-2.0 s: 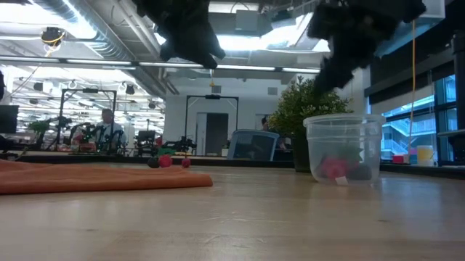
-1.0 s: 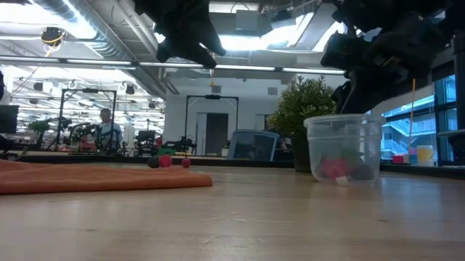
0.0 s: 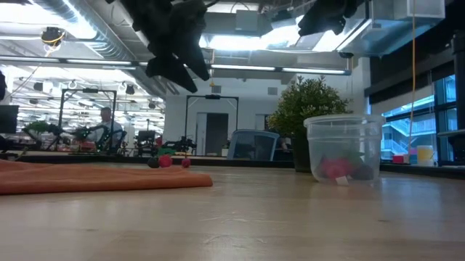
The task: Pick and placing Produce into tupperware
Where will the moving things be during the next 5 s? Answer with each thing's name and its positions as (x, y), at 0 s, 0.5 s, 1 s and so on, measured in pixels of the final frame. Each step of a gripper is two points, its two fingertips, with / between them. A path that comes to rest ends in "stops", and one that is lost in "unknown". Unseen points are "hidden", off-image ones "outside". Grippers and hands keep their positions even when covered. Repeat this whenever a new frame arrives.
blackberry: (153, 162) (153, 162) (153, 162) (153, 162) (170, 138) (192, 107) (213, 76) hidden hidden hidden hidden
robot's left gripper: (196, 91)/(206, 81) (165, 117)/(178, 115) (151, 151)/(162, 153) (149, 166)/(160, 168) (151, 166)/(159, 168) (152, 166)/(158, 167) (205, 100)/(209, 91) (264, 24)/(266, 10) (272, 1)/outside outside outside
robot's right gripper: (299, 27)/(299, 35) (294, 30)/(296, 37) (289, 33)/(292, 41) (283, 40)/(286, 47) (283, 39)/(286, 47) (284, 40)/(287, 48) (288, 30)/(287, 40) (286, 11)/(280, 12) outside outside outside

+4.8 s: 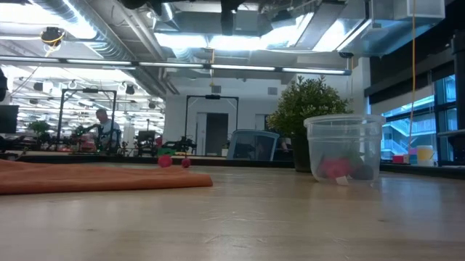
blackberry: hidden hidden hidden hidden (308, 46) (316, 78) (325, 118) (331, 143) (330, 145) (330, 152) (331, 152)
robot's left gripper: outside outside outside (271, 5)/outside (249, 62)/(257, 33) (234, 83)/(243, 61) (226, 93)/(235, 73) (194, 117)/(205, 106) (177, 124)/(190, 116) (175, 125)/(188, 117) (165, 127)/(181, 122)
robot's right gripper: outside outside outside (270, 1)/(268, 2) (302, 41)/(299, 45) (315, 109)/(312, 110) (327, 146)/(322, 145) (329, 148)/(322, 147) (329, 148)/(322, 147) (330, 148)/(322, 147) (318, 91)/(311, 96)

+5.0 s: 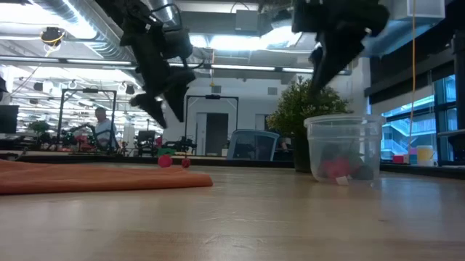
red strawberry with green leaves: (165, 159) (165, 159) (165, 159) (165, 159) (165, 159) (166, 159) (168, 157) (174, 146) (210, 53) hidden hidden
robot's left gripper: (165, 127)/(181, 122) (155, 143)/(174, 141) (154, 167)/(175, 167) (155, 167)/(171, 168) (158, 167)/(170, 168) (162, 166)/(173, 167) (166, 166)/(173, 167) (174, 151)/(182, 151) (214, 60)/(218, 55) (232, 3)/outside outside
robot's right gripper: (318, 91)/(311, 96) (307, 62)/(307, 68) (307, 63)/(307, 68) (307, 63)/(307, 68) (307, 63)/(307, 68) (307, 63)/(307, 68) (307, 63)/(307, 68) (309, 64)/(309, 69) (286, 44)/(288, 52) outside/(259, 6) outside

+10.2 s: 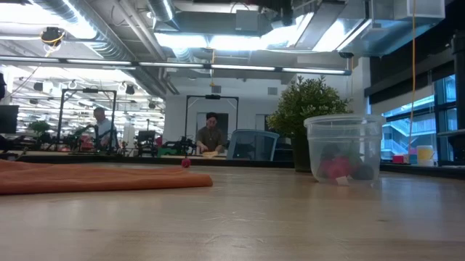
red strawberry with green leaves: hidden hidden (316, 63) (325, 97) (335, 131) (342, 152) (346, 155) stops
robot's left gripper: (231, 1)/outside (215, 44)/(225, 37) (198, 65)/(211, 55) (195, 66)/(209, 54) (195, 65)/(209, 51) (195, 65)/(209, 51) (192, 71)/(210, 59) (181, 119)/(200, 113) (177, 151)/(196, 148) (181, 159)/(200, 158) (174, 161)/(193, 161)
robot's right gripper: outside (281, 44)/(282, 53) (314, 59)/(309, 65) (327, 86)/(318, 89) (338, 120)/(327, 121) (347, 138)/(334, 138) (315, 71)/(307, 78) (311, 13)/(309, 25) (305, 24)/(303, 36) (296, 33)/(295, 44) (295, 32)/(294, 43)

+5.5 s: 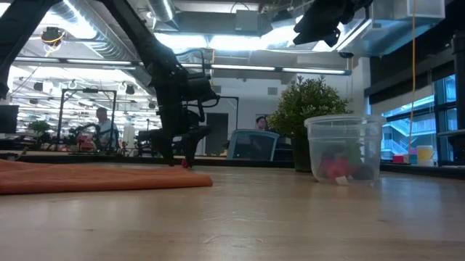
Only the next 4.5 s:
red cherry with stem: (186, 162) (185, 162) (185, 162) (214, 107) (231, 73) hidden hidden hidden hidden hidden
robot's left gripper: (173, 169)/(190, 169) (177, 167)/(190, 168) (182, 167)/(190, 167) (199, 143)/(204, 142) (251, 31)/(254, 25) (260, 5)/outside outside outside outside outside
robot's right gripper: (295, 32)/(294, 43) (295, 32)/(294, 43) (295, 32)/(294, 43) (295, 31)/(295, 43) (285, 12)/(280, 17) outside outside outside outside outside

